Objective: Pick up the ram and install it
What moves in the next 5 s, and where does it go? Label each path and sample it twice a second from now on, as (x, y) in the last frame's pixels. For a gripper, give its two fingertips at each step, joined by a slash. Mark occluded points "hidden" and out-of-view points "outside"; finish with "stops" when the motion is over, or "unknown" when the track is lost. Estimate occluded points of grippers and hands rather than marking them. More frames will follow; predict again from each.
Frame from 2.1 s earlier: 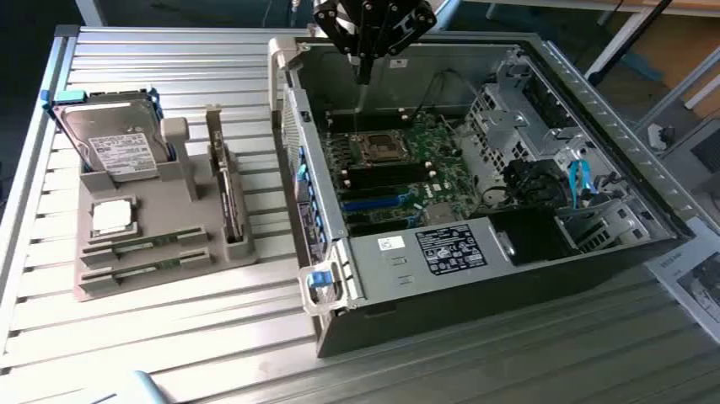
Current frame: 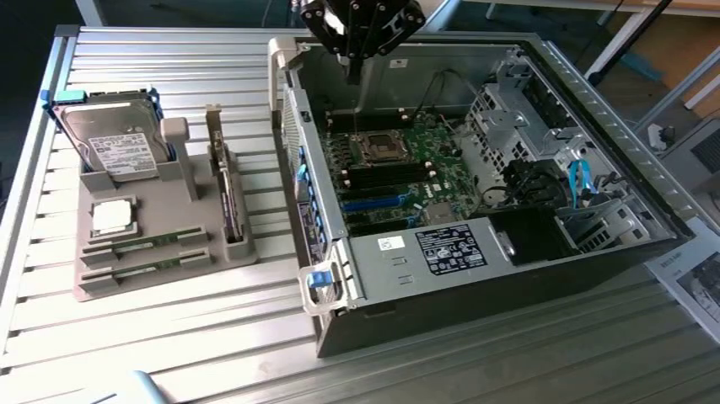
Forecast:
black robot gripper: (351, 84)/(357, 84) (336, 85)/(342, 85) (322, 85)/(328, 85) (307, 86)/(314, 86) (293, 86)/(299, 86) (278, 87)/(285, 87) (264, 88)/(270, 88) (249, 88)/(256, 88) (234, 89)/(240, 89) (219, 90)/(226, 90) (195, 91)/(202, 91)

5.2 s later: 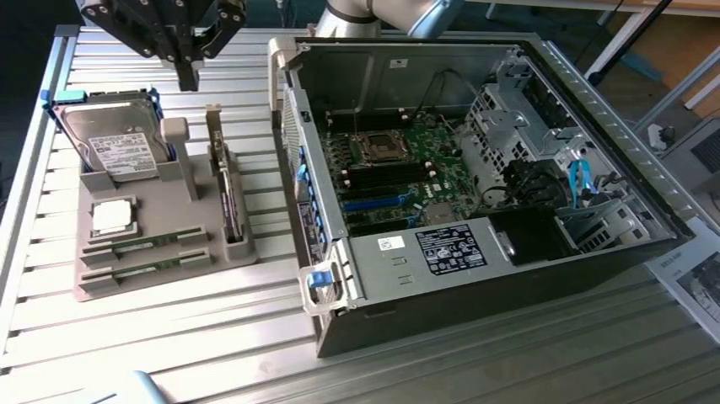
black robot gripper: (186, 91)/(192, 91) (169, 92)/(177, 92) (147, 93)/(155, 93) (130, 94)/(138, 94) (117, 94)/(125, 94) (114, 95)/(122, 95) (110, 95)/(118, 95) (108, 98)/(115, 98) (106, 105)/(114, 105) (105, 113)/(113, 112) (104, 120)/(112, 119)

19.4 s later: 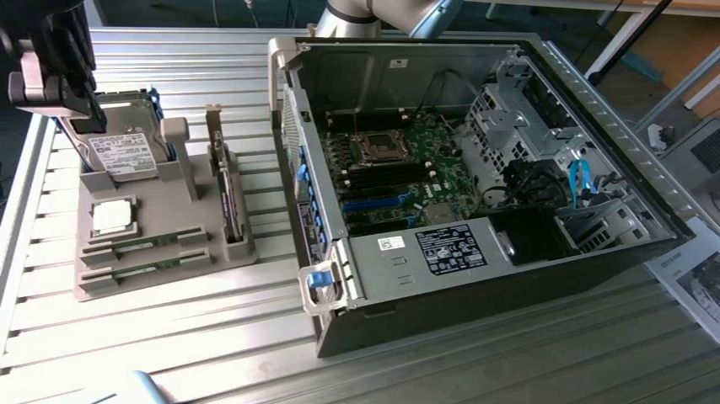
black robot gripper: (90, 134)/(92, 128) (90, 134)/(92, 128) (90, 135)/(93, 129) (91, 138)/(93, 133) (92, 142)/(94, 136) (94, 151)/(96, 145) (97, 163)/(99, 157) (101, 177)/(102, 171) (102, 181)/(103, 174) stops

